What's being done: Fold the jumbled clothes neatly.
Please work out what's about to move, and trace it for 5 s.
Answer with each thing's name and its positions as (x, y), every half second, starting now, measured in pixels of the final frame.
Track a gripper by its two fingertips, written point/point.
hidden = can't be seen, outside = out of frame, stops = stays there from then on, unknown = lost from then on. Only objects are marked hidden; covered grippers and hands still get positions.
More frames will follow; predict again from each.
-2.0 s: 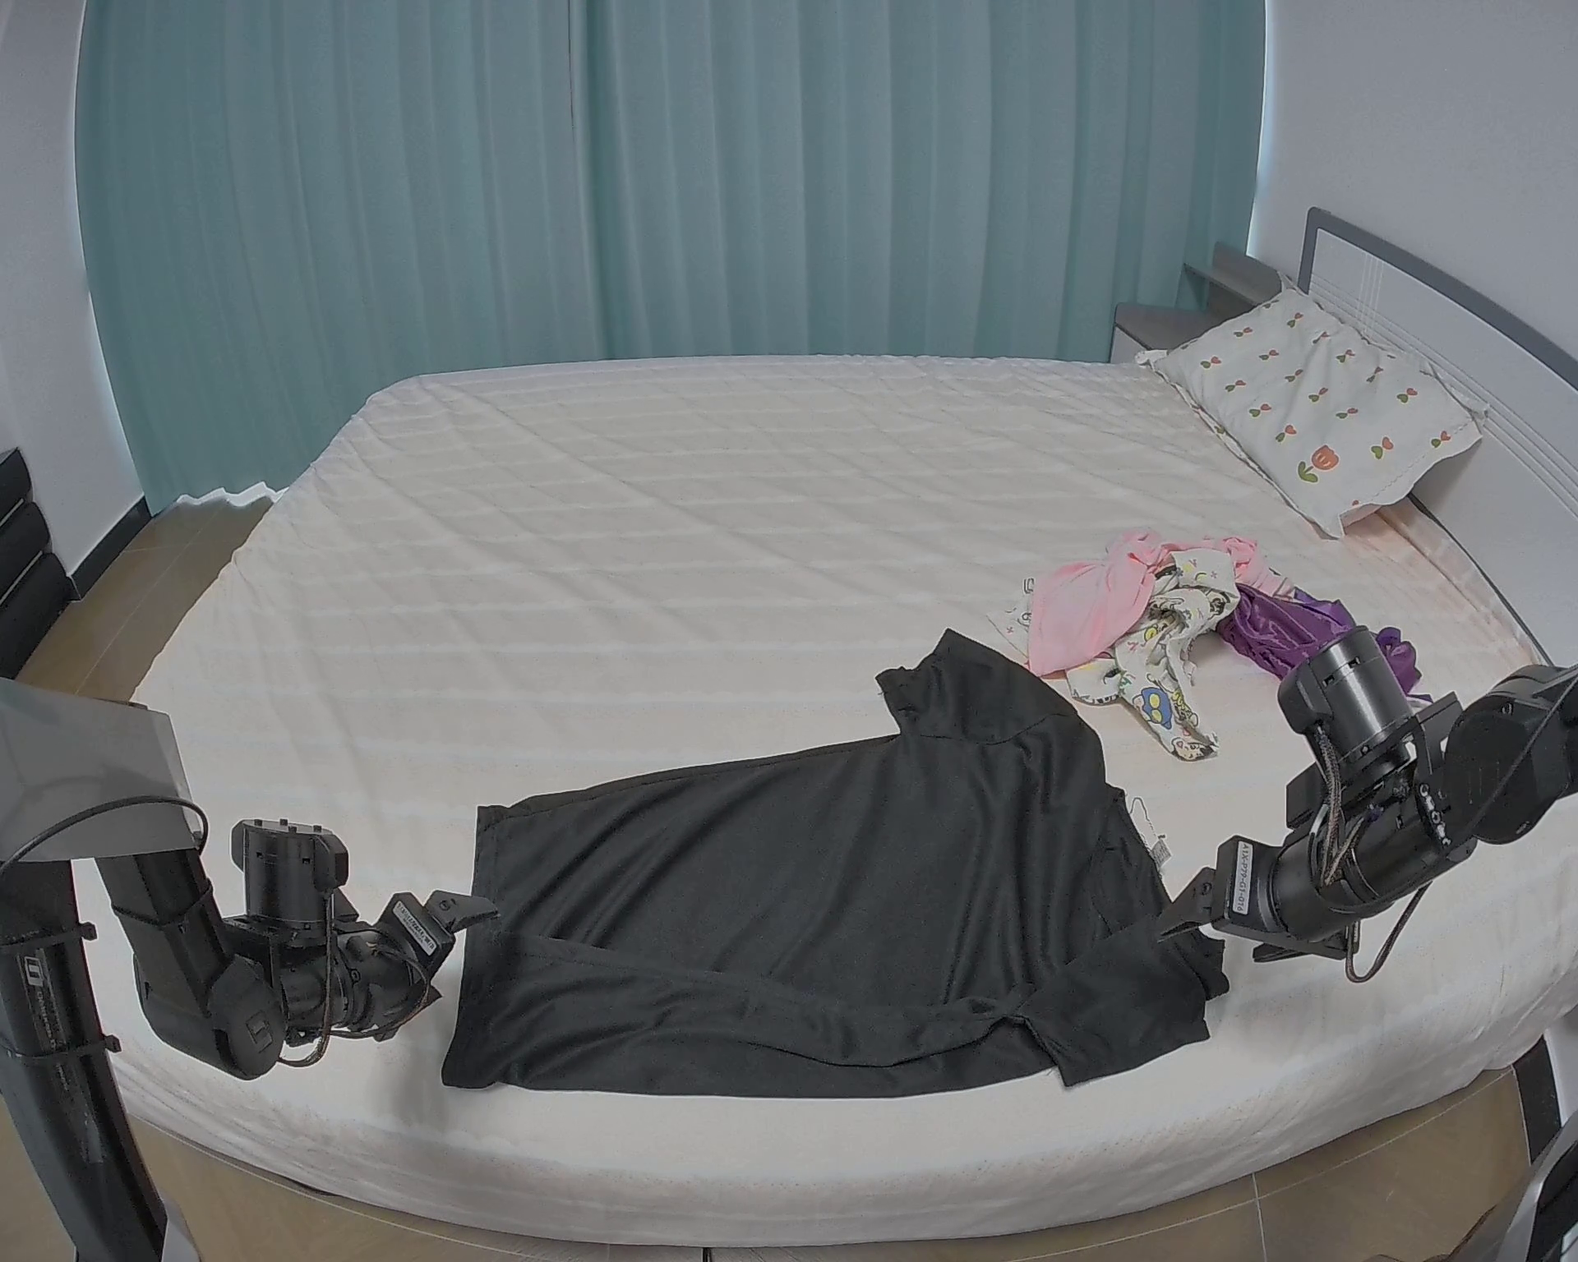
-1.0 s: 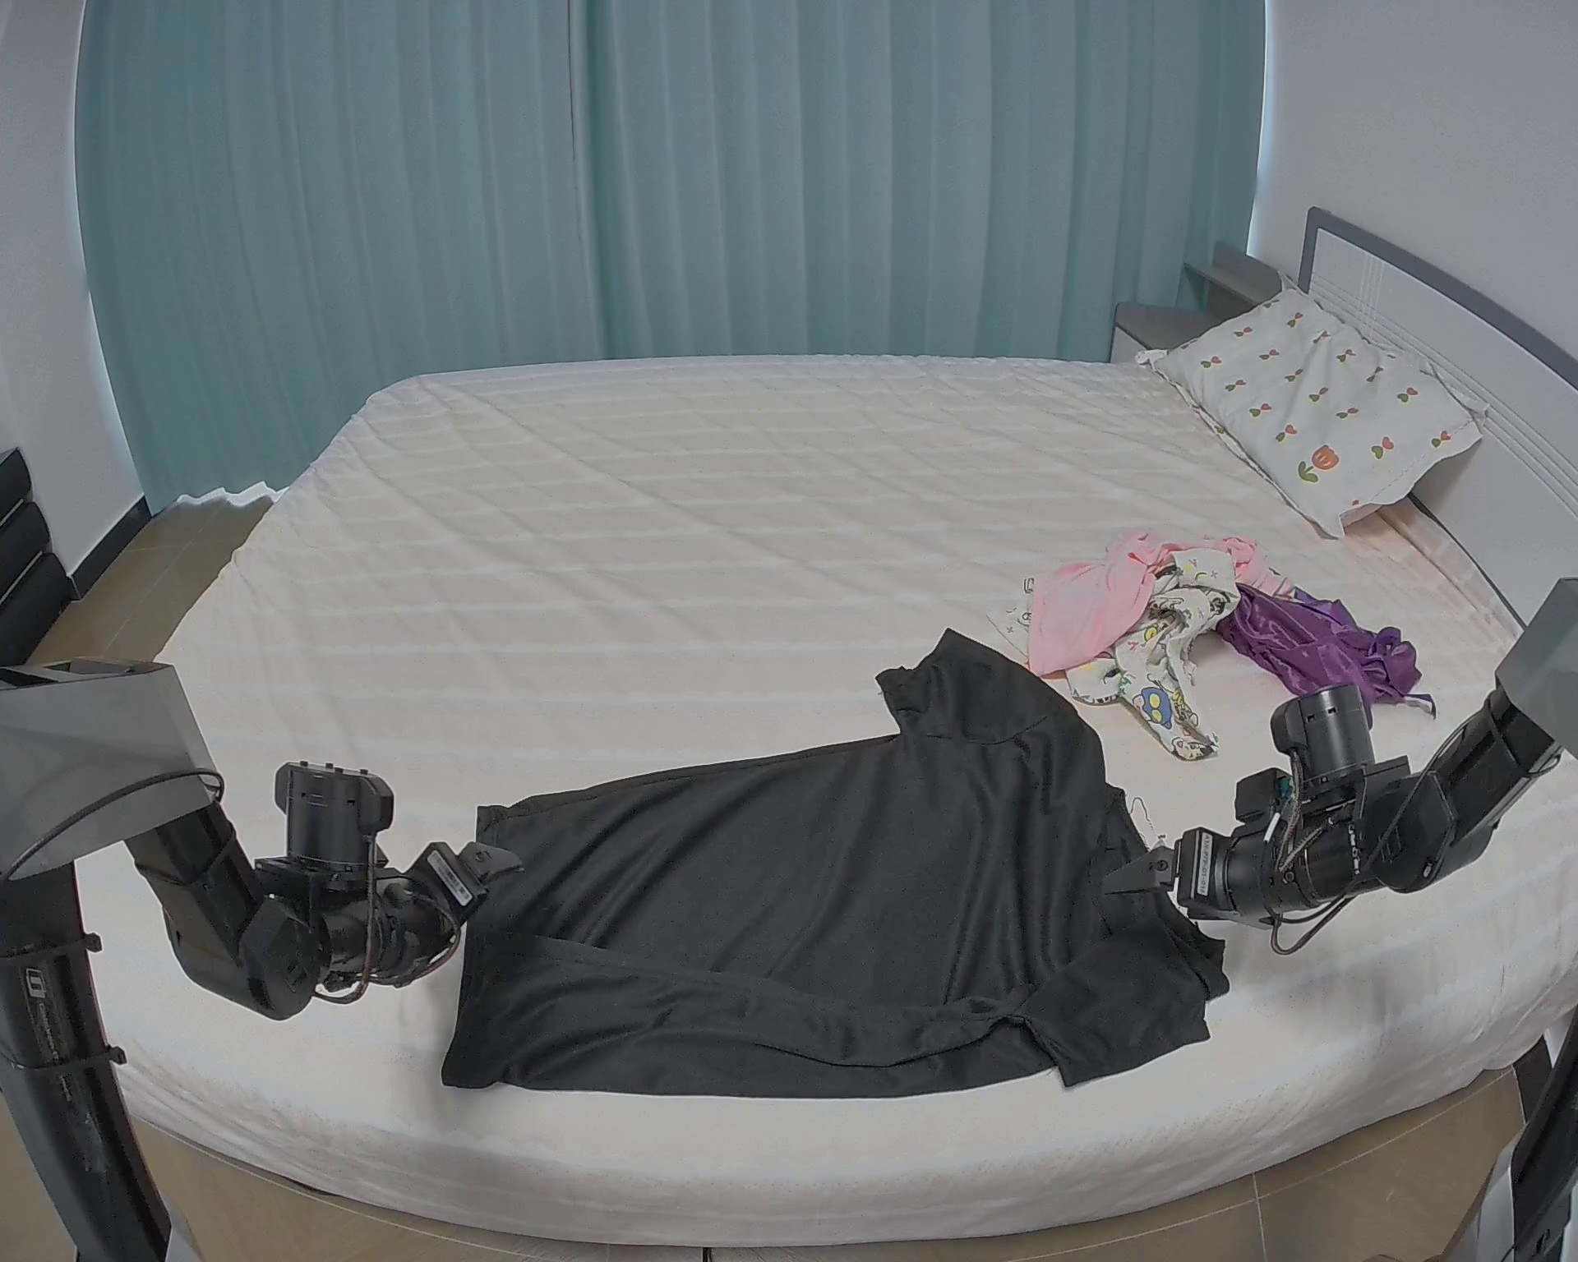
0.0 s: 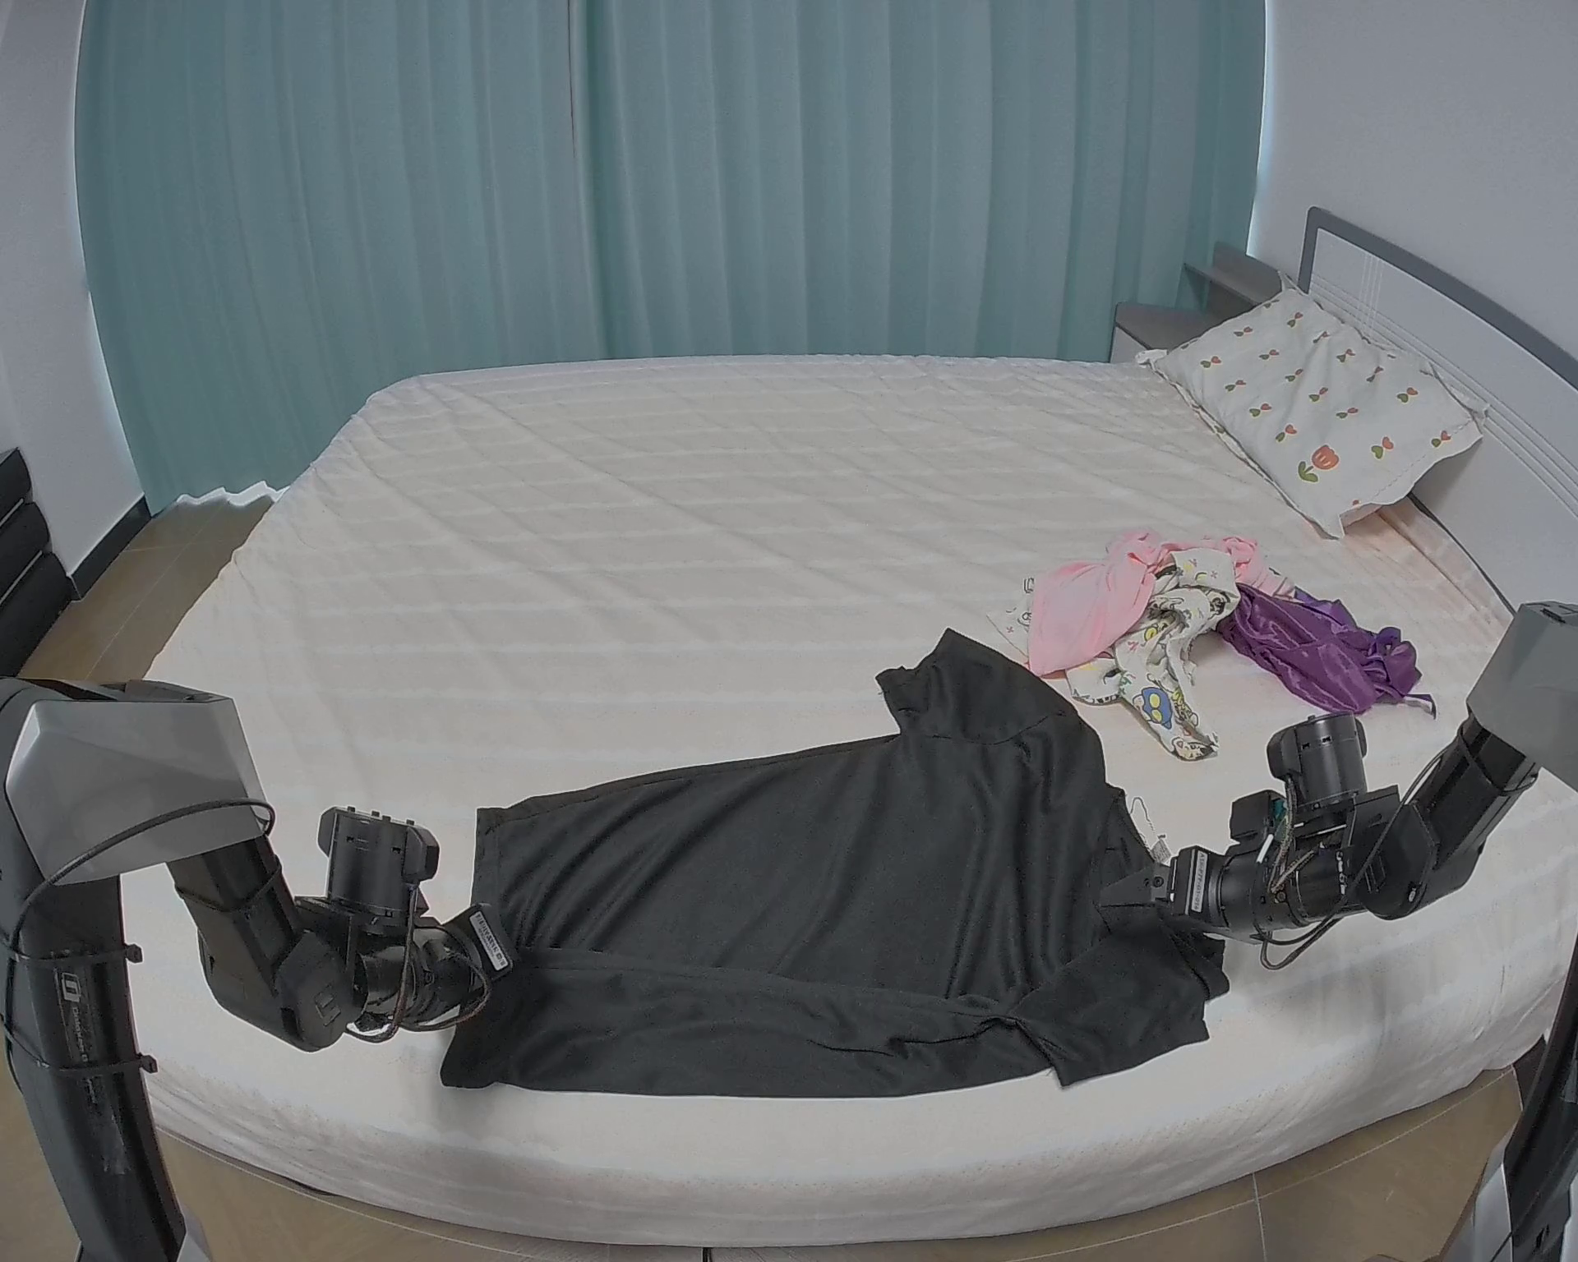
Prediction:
robot's left gripper: (501, 959)/(506, 956) (472, 959)/(477, 956) (471, 966)/(476, 963) (471, 967)/(475, 964) (469, 973)/(474, 970) (468, 980)/(473, 976) (459, 970)/(464, 966) (442, 942)/(447, 938) (454, 944)/(463, 936) (418, 969)/(487, 903) (398, 949)/(459, 873)
robot's right gripper: (1104, 897)/(1183, 921) (1095, 875)/(1169, 893) (1094, 913)/(1161, 919) (1120, 928)/(1134, 929) (1140, 899)/(1143, 900) (1141, 842)/(1144, 843) (1135, 852)/(1139, 854) (1136, 826)/(1139, 828) (1121, 842)/(1129, 845) (1112, 805)/(1158, 854) (1134, 771)/(1170, 832)

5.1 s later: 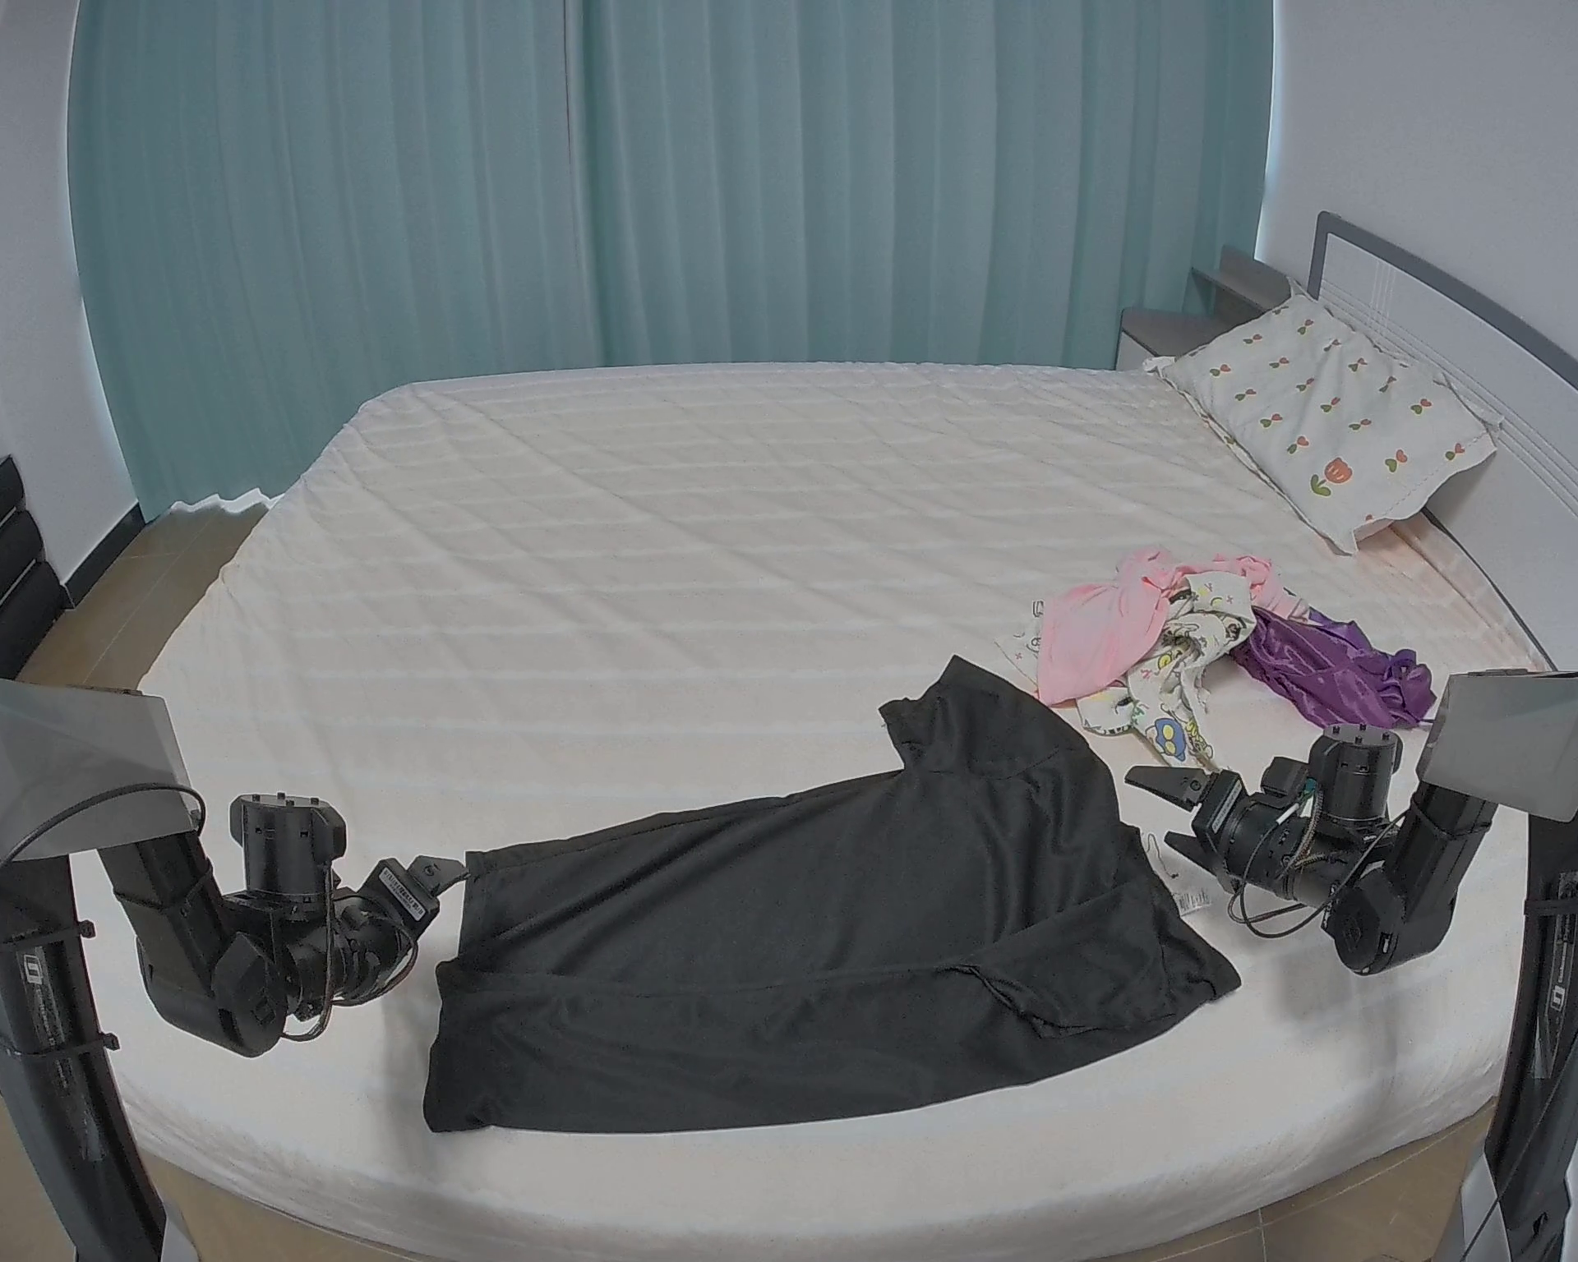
black T-shirt: (851, 934) (836, 964) (811, 971) (811, 971) (811, 971) (811, 971) (811, 971) (801, 965) stops
robot's left gripper: (399, 948)/(459, 871) (407, 940)/(464, 861) (400, 903)/(465, 833) (406, 870)/(475, 811) (408, 874)/(477, 817) (408, 907)/(483, 859) (428, 882)/(446, 870) (408, 848)/(412, 844) (393, 821)/(396, 817) (395, 829)/(398, 824) (394, 840)/(397, 836)
robot's right gripper: (1133, 773)/(1169, 834) (1131, 778)/(1168, 838) (1124, 787)/(1162, 846) (1106, 804)/(1147, 859) (1100, 811)/(1142, 866) (1099, 813)/(1142, 868) (1097, 817)/(1140, 871) (1097, 816)/(1140, 869) (1099, 810)/(1144, 860) (1066, 781)/(1123, 823) (1010, 740)/(1078, 769)

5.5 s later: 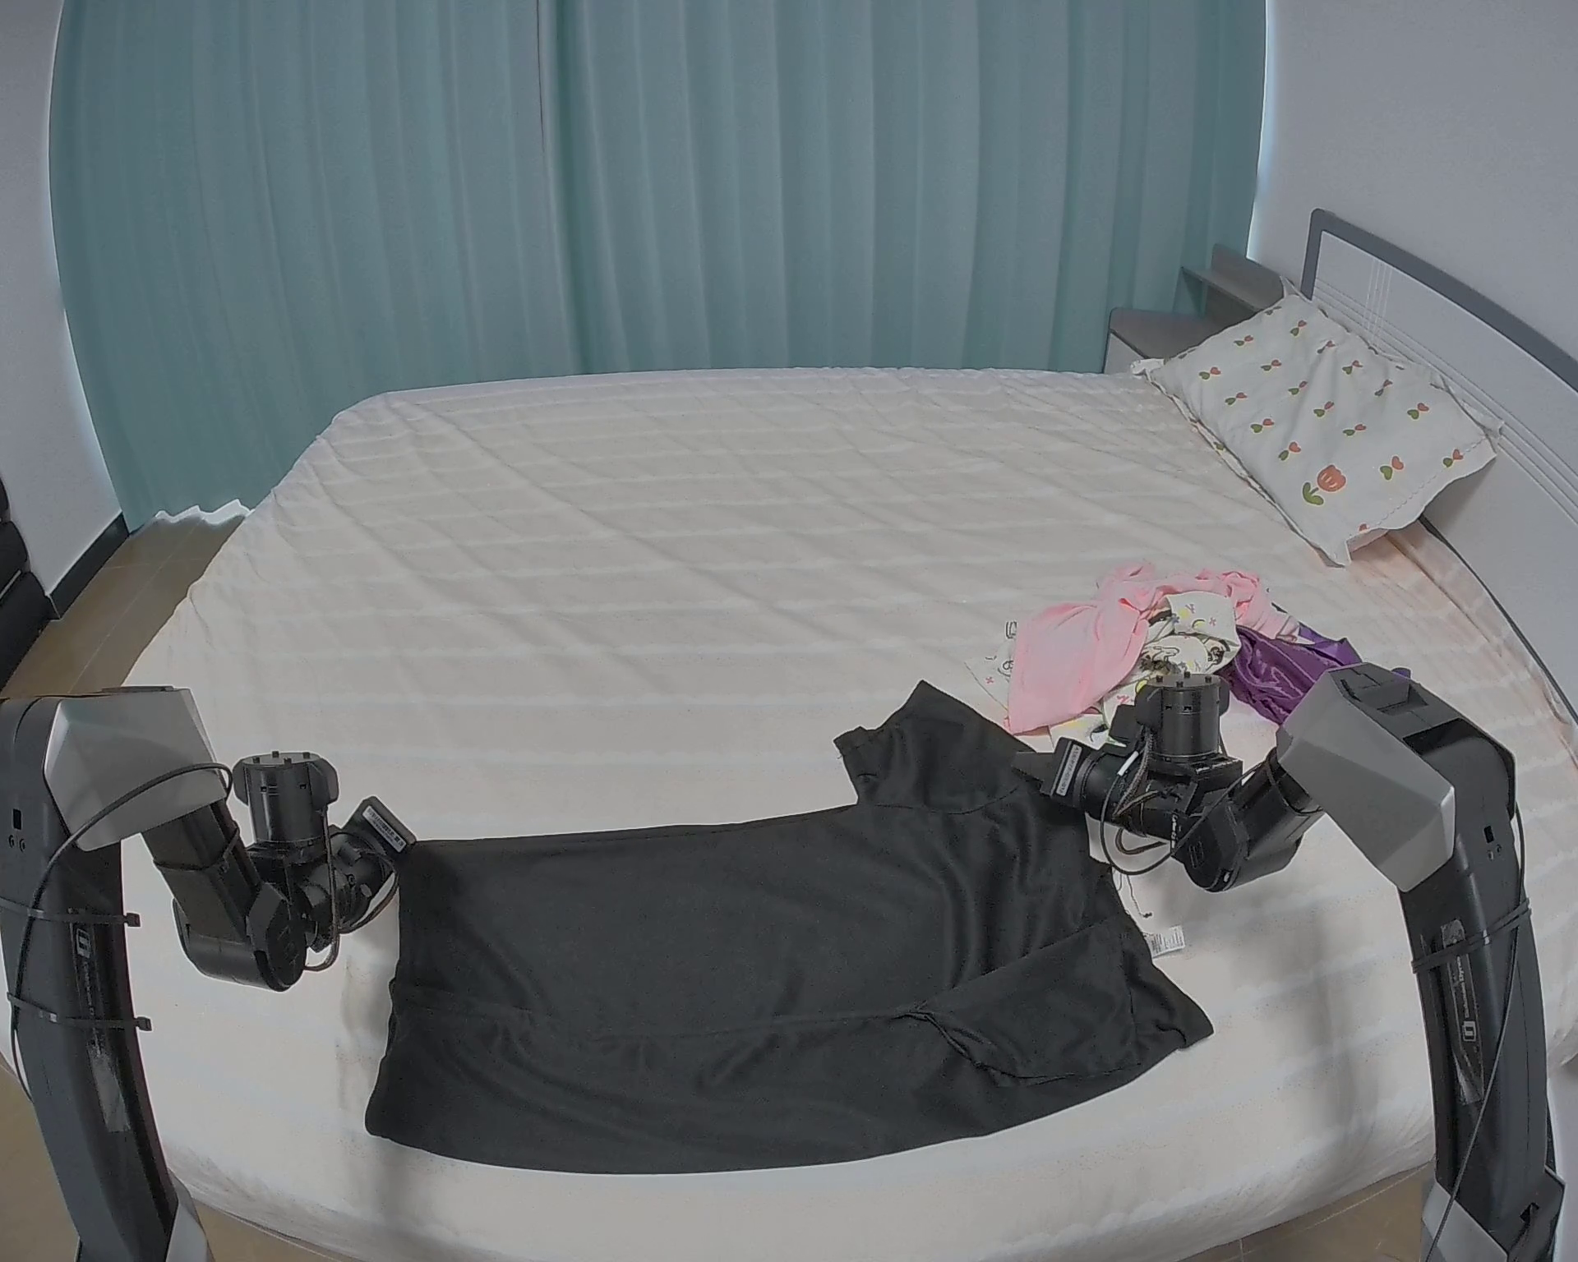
black T-shirt: (794, 961) (785, 950) (779, 944) (779, 946) (779, 950) (781, 971) (785, 994) (788, 1003) stops
robot's left gripper: (393, 841)/(396, 837) (378, 822)/(381, 818) (359, 805)/(361, 801) (354, 801)/(357, 797) (354, 806)/(357, 802) (348, 838)/(352, 834) (351, 921)/(355, 917) (365, 999)/(369, 996) (330, 1029)/(400, 980) (332, 990)/(372, 910) (348, 970)/(385, 888)
robot's right gripper: (1019, 757)/(1051, 771) (1049, 732)/(1053, 734) (1048, 719)/(1052, 720) (1066, 714)/(1070, 715) (1079, 718)/(1082, 720) (1097, 763)/(1101, 765) (1103, 850)/(1107, 852) (1109, 891)/(1113, 892) (1086, 866)/(1150, 880) (1060, 837)/(1118, 862) (1033, 824)/(1093, 844)

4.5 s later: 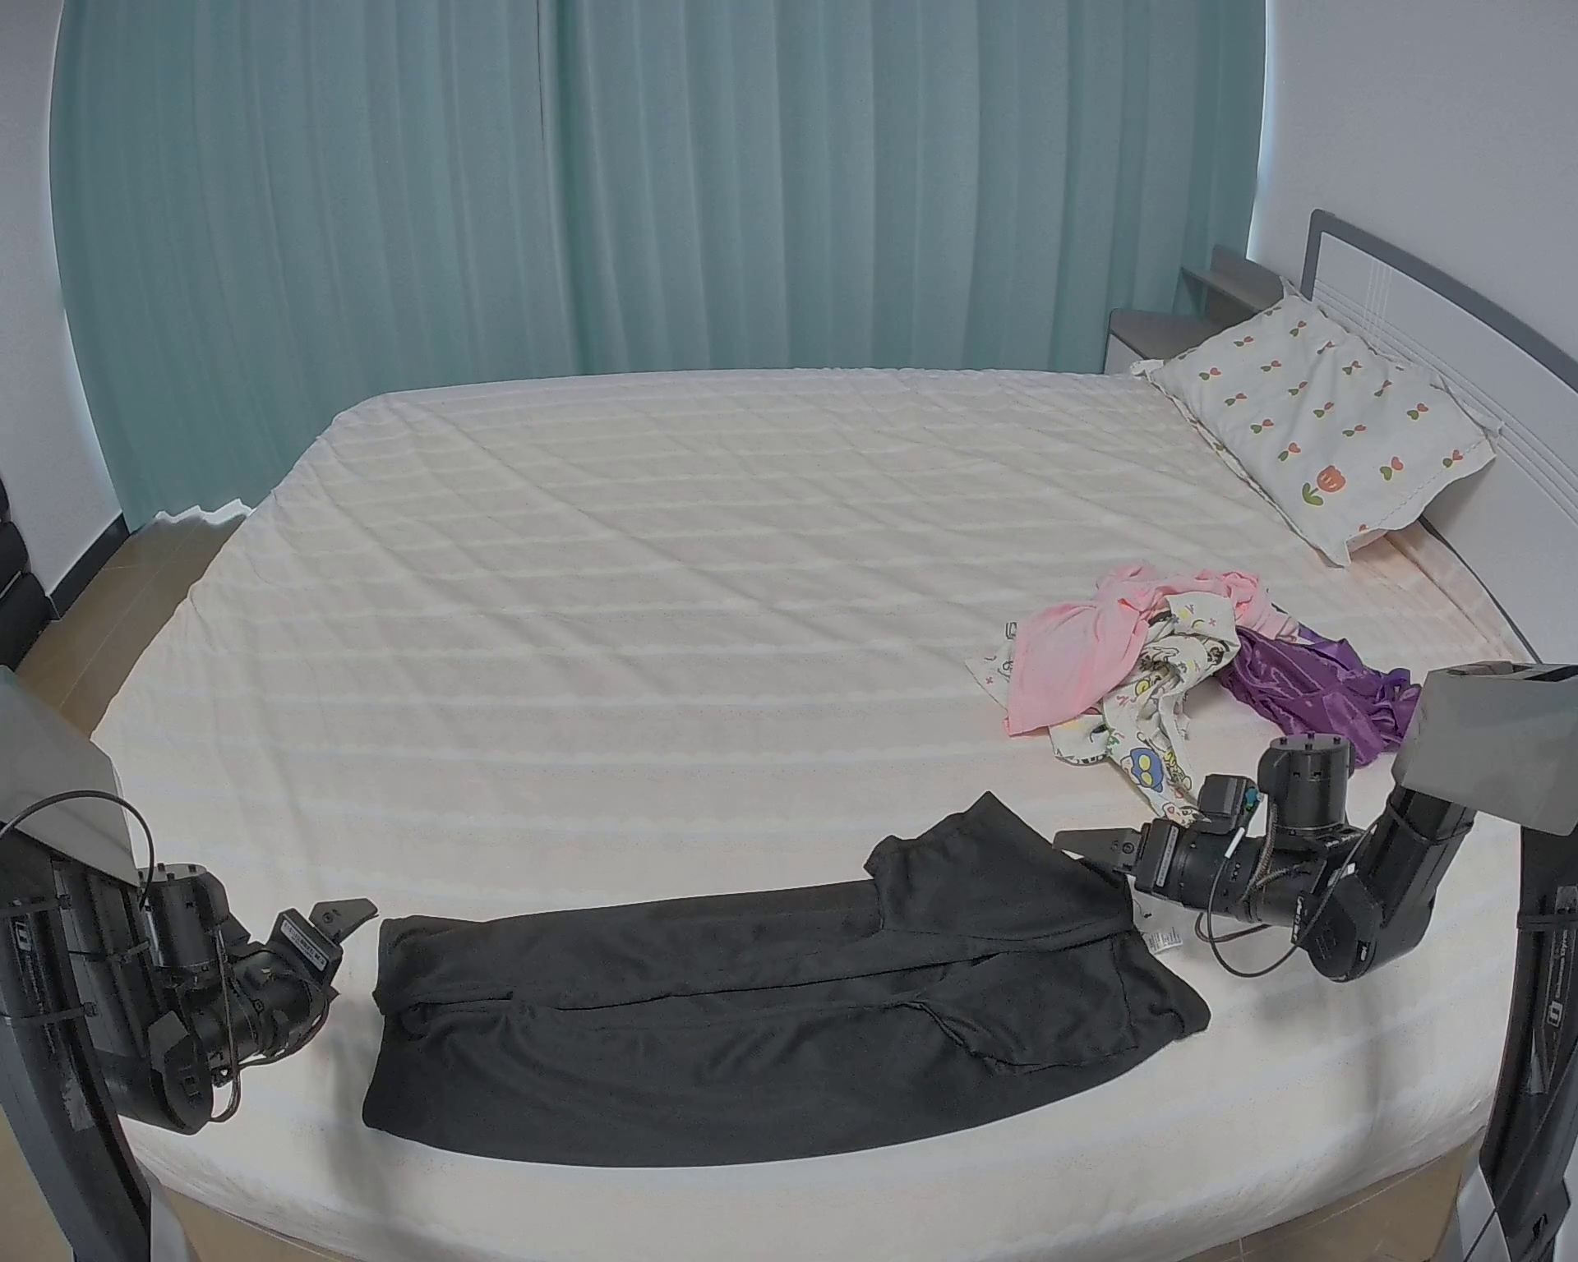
robot's left gripper: (332, 990)/(372, 910) (348, 970)/(385, 888) (352, 971)/(389, 888) (354, 974)/(390, 892) (355, 982)/(393, 901) (357, 987)/(394, 906) (357, 988)/(394, 908) (358, 989)/(396, 909) (357, 991)/(396, 910) (356, 944)/(405, 871) (382, 948)/(438, 880)
robot's right gripper: (1060, 837)/(1118, 862) (1033, 824)/(1093, 844) (1045, 866)/(1075, 872) (1081, 887)/(1085, 888) (1111, 924)/(1114, 925) (1113, 955)/(1116, 955) (1088, 946)/(1146, 950) (1052, 910)/(1108, 926) (1093, 935)/(1097, 936) (1068, 935)/(1126, 951) (1072, 920)/(1129, 937)

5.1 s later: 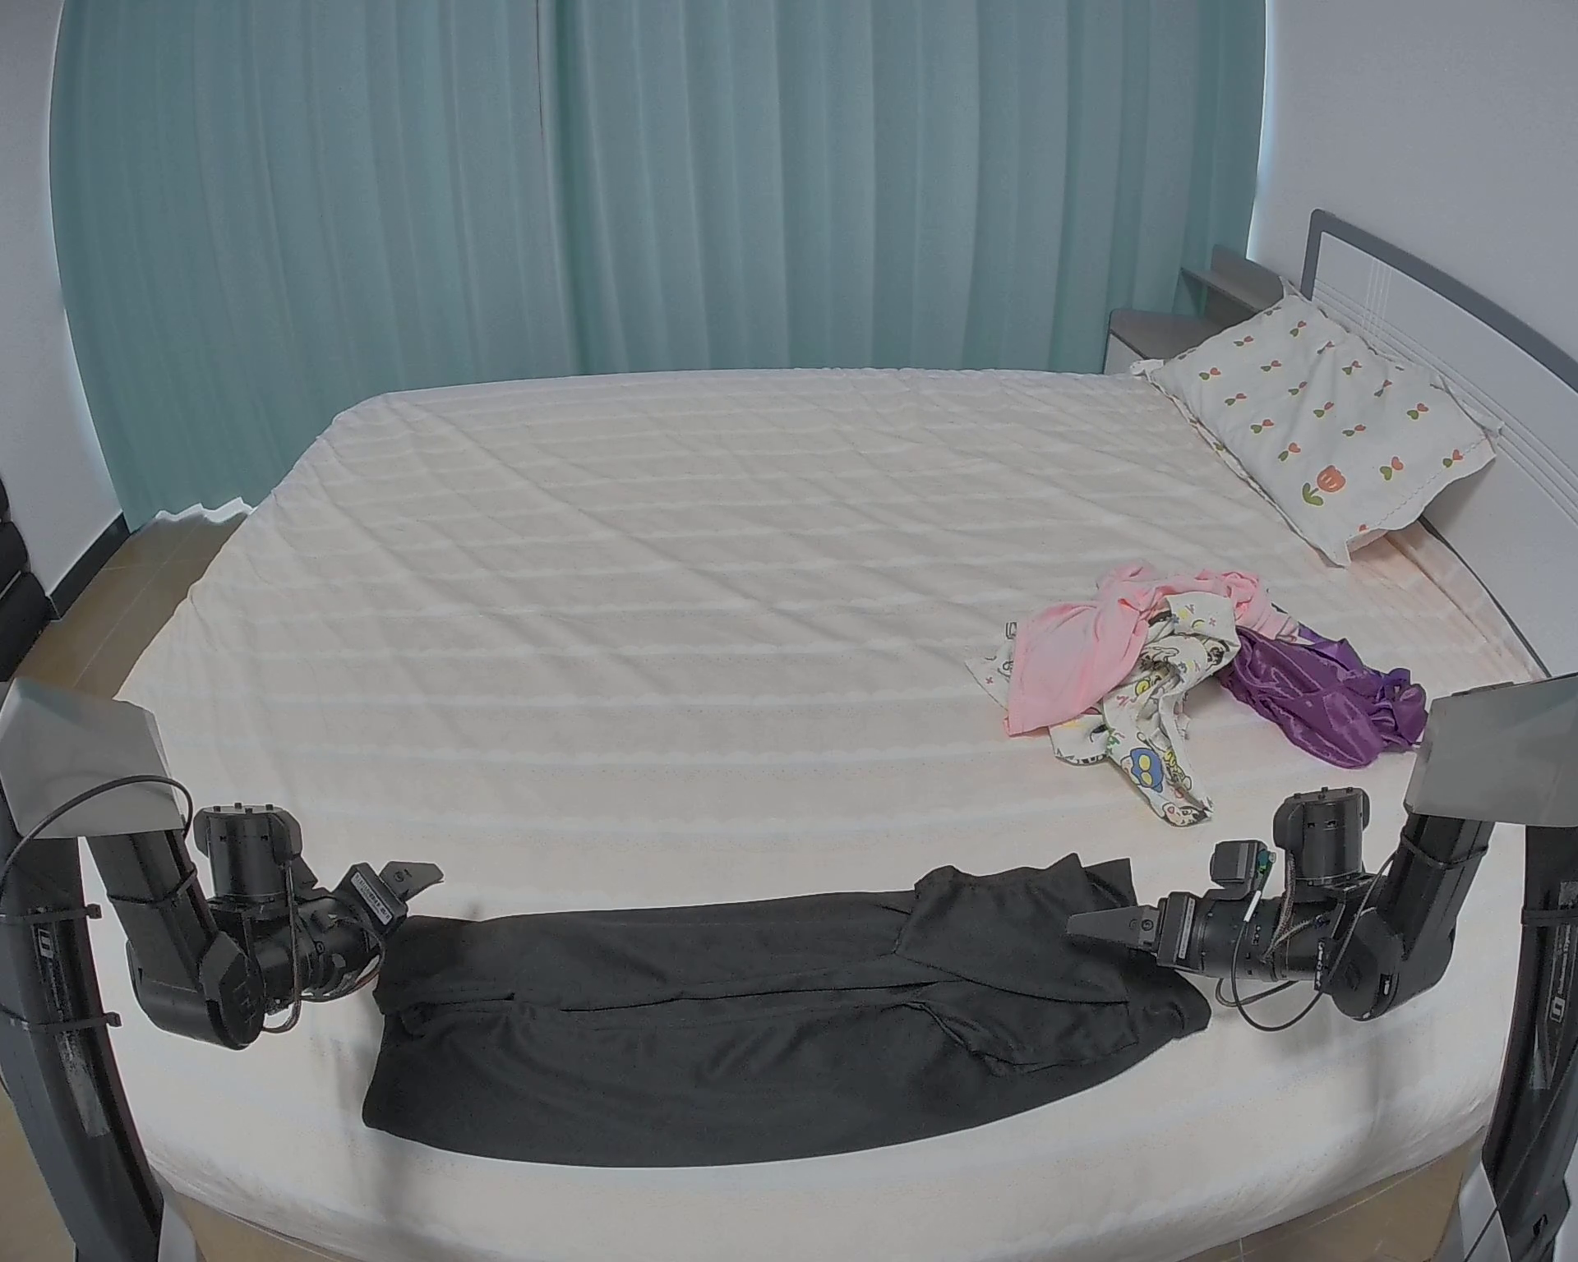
black T-shirt: (784, 1016) (784, 1016) (779, 1013) (779, 1013) (779, 1013) (779, 1013) (779, 1013) (775, 1013) (772, 1013) (718, 1016) (658, 1016)
robot's left gripper: (381, 942)/(437, 875) (401, 923)/(405, 919) (385, 902)/(388, 898) (361, 939)/(409, 871) (360, 972)/(416, 909) (382, 989)/(453, 936) (389, 992)/(462, 942) (418, 970)/(424, 967) (377, 955)/(382, 951) (313, 936)/(317, 931) (251, 918)/(254, 912)
robot's right gripper: (1073, 920)/(1129, 937) (1073, 923)/(1129, 940) (1081, 914)/(1136, 933) (1085, 908)/(1141, 927) (1106, 885)/(1160, 909) stops

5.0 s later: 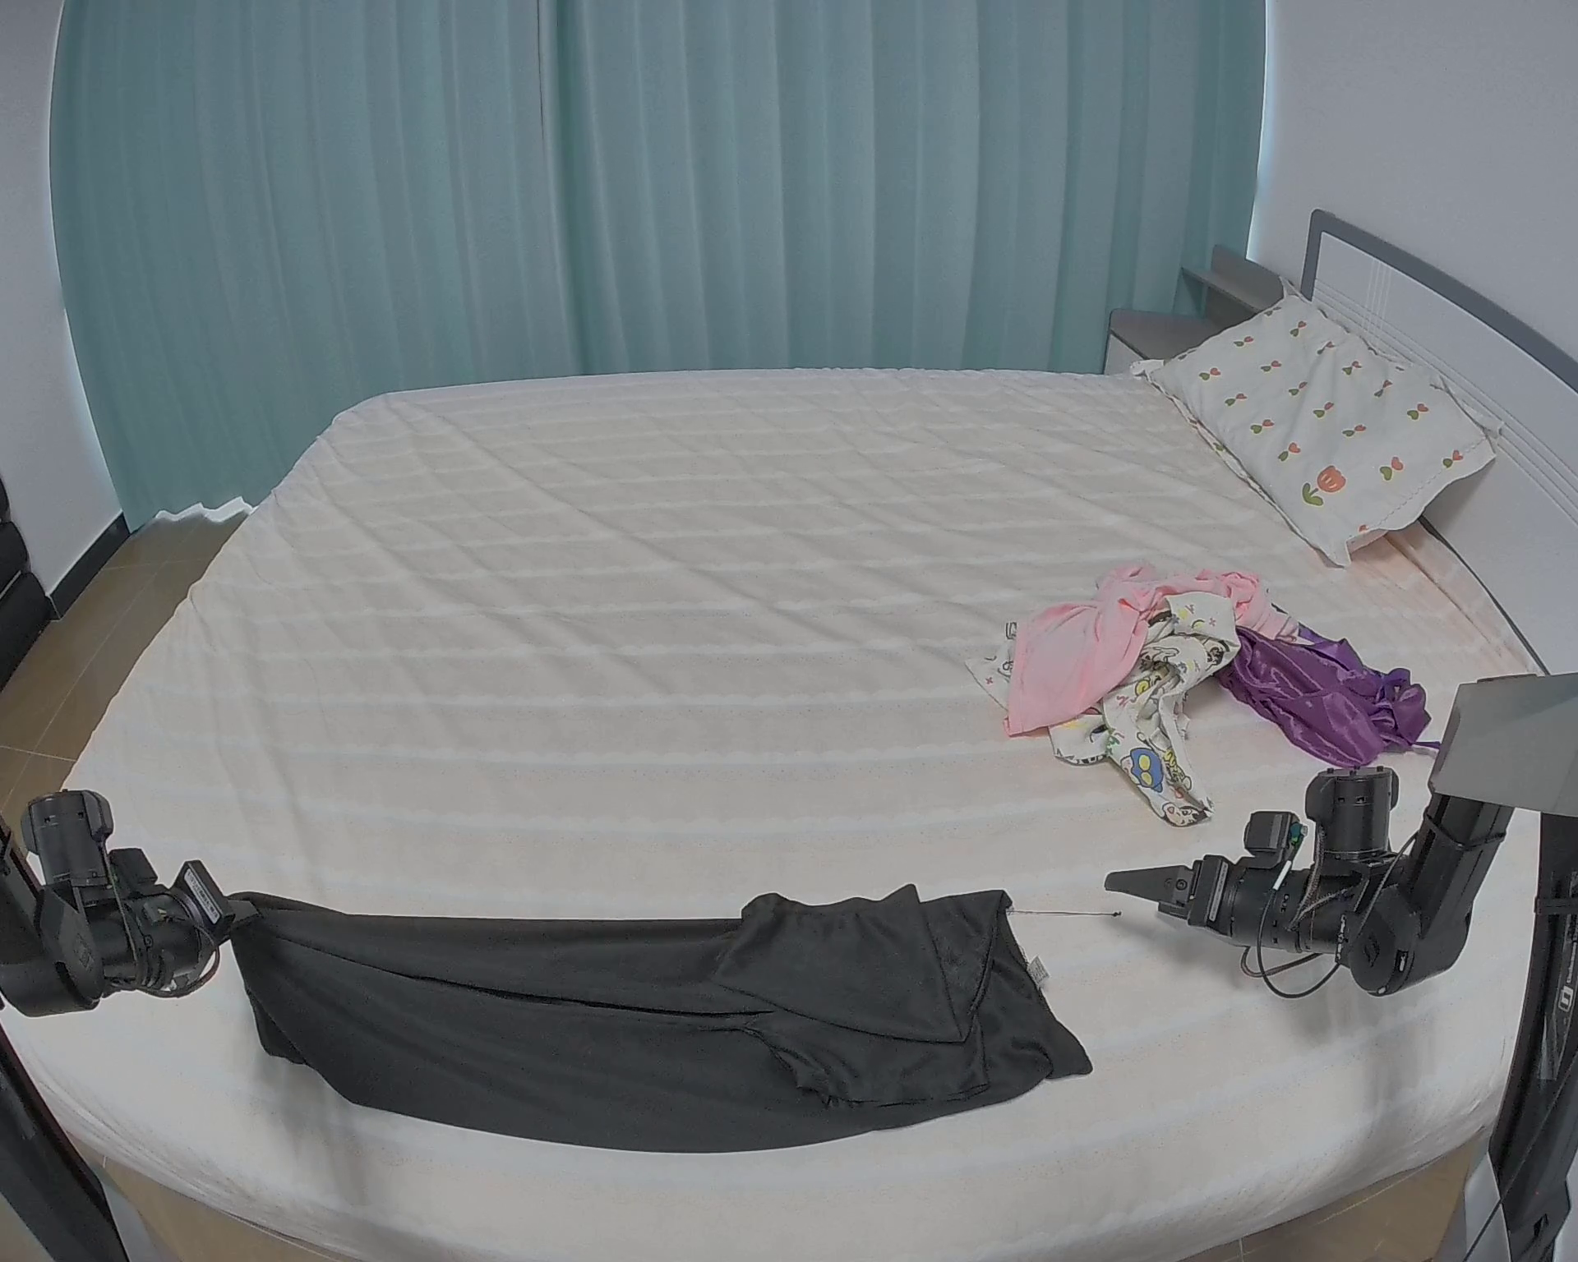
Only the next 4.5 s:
black T-shirt: (658, 1016) (682, 1016) (702, 1015) (679, 1013) (615, 1012) (550, 1011) (537, 1025) (545, 1025) (548, 1000) (552, 974)
robot's left gripper: (251, 918)/(254, 912) (336, 907)/(341, 902) (436, 925)/(443, 920) (483, 917)/(490, 912) (550, 933)/(558, 928) (631, 944)/(640, 939) (667, 948)/(700, 928) (598, 958)/(689, 874) (540, 1012)/(603, 909) (529, 1013)/(591, 910)
robot's right gripper: (1110, 877)/(1162, 902) (1111, 877)/(1162, 902) (1111, 875)/(1163, 900) (1110, 876)/(1161, 900) (1109, 876)/(1161, 901) (1107, 879)/(1159, 903) (1104, 883)/(1156, 907) (1100, 887)/(1153, 911) (1088, 896)/(1141, 918) (1074, 908)/(1129, 928)

